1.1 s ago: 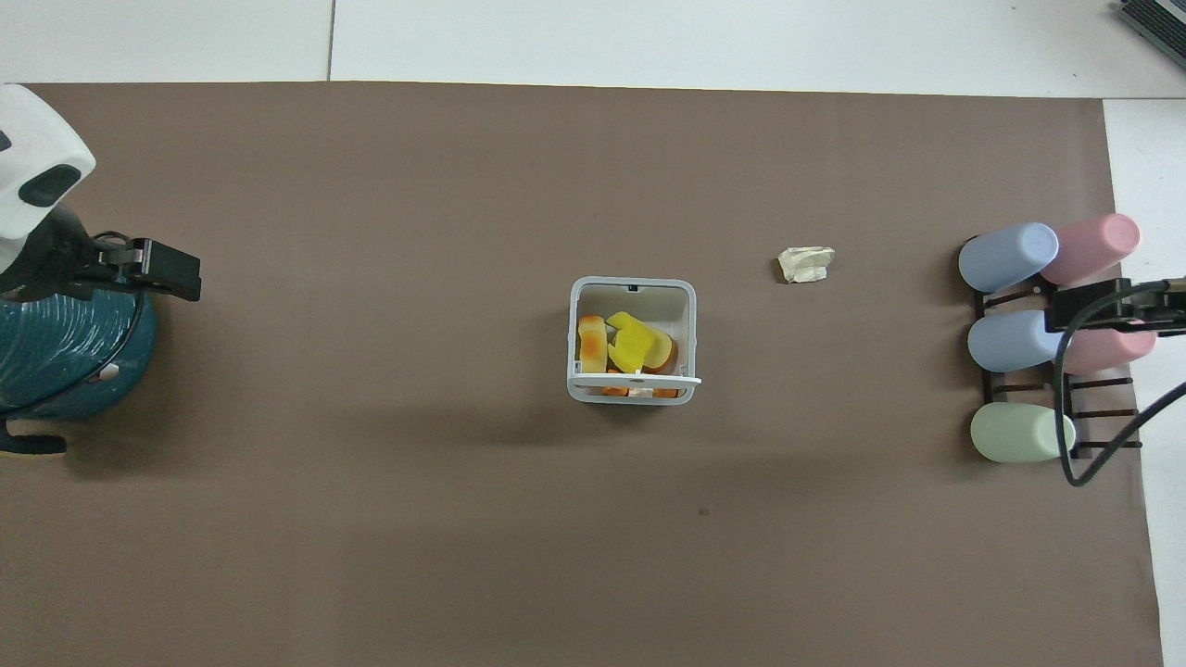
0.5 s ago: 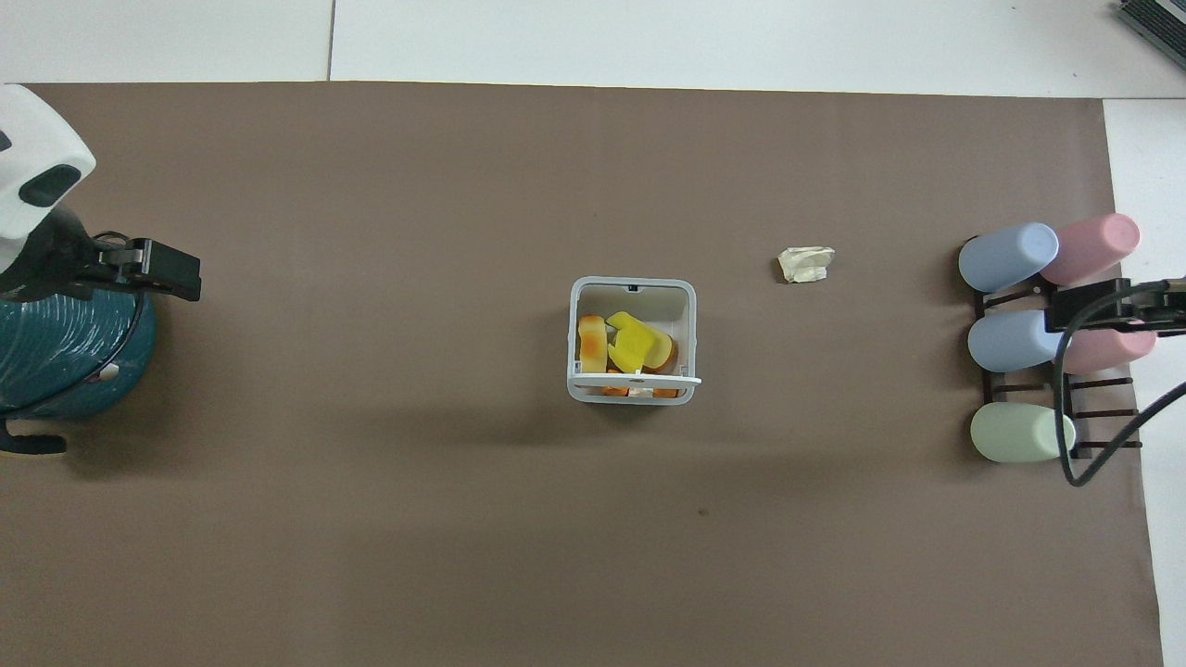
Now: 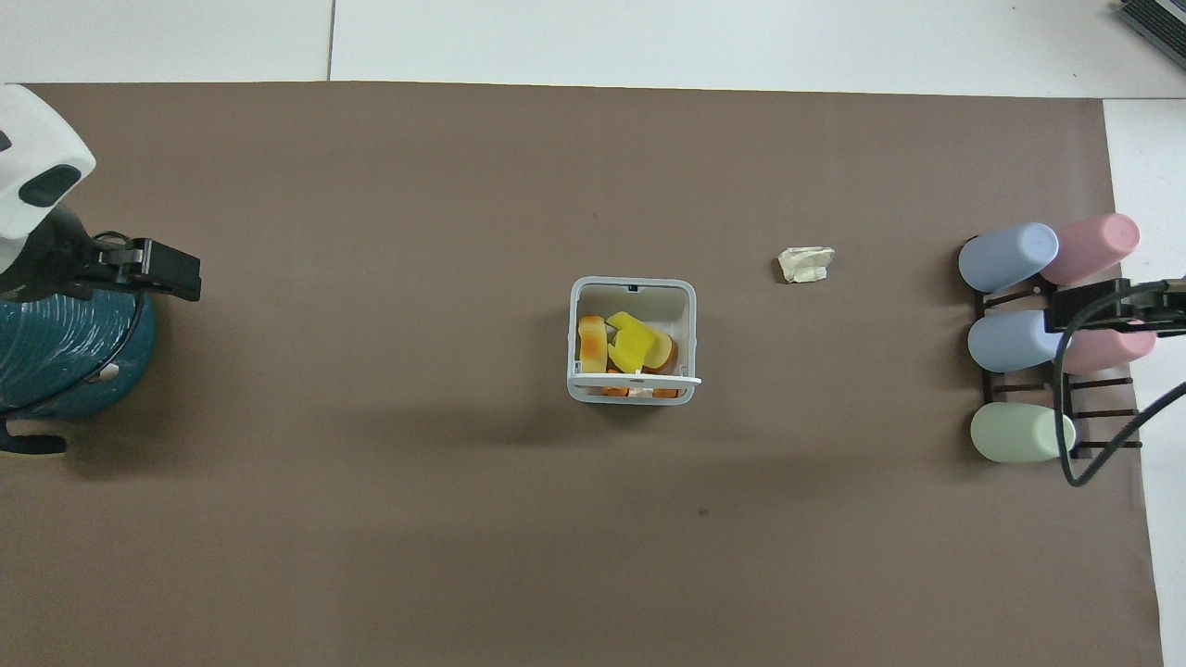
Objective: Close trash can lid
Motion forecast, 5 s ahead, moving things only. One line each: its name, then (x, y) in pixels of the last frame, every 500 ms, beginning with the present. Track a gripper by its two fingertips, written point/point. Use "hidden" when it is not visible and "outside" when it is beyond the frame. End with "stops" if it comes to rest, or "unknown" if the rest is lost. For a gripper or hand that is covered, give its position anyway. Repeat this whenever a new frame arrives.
white trash can lid: (634, 384) (634, 384) (634, 384) (634, 384) (634, 384) (634, 384) (634, 380) (633, 365) (632, 346) stops
right gripper: (1134, 308)/(1134, 319) (1095, 311)/(1095, 322) (1032, 317)/(1032, 328) (903, 346)/(903, 357) (766, 384)/(766, 395) (669, 405)/(669, 416) (655, 383)/(655, 394) (655, 354)/(655, 366) (662, 318)/(662, 329) stops

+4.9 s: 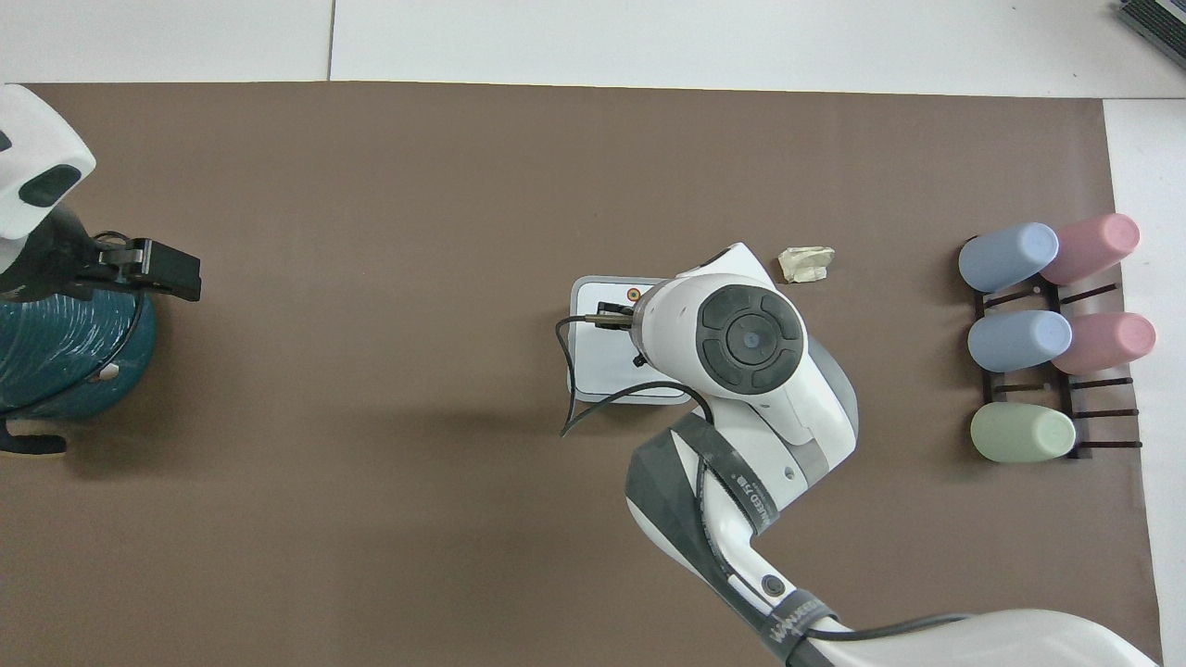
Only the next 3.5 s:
right gripper: (656, 313)/(656, 324) (652, 315)/(652, 326) (660, 304)/(660, 315) (749, 283)/(749, 294) (877, 261)/(877, 272) (987, 249)/(987, 260) (1091, 267)/(1091, 278) (1164, 295)/(1164, 306)

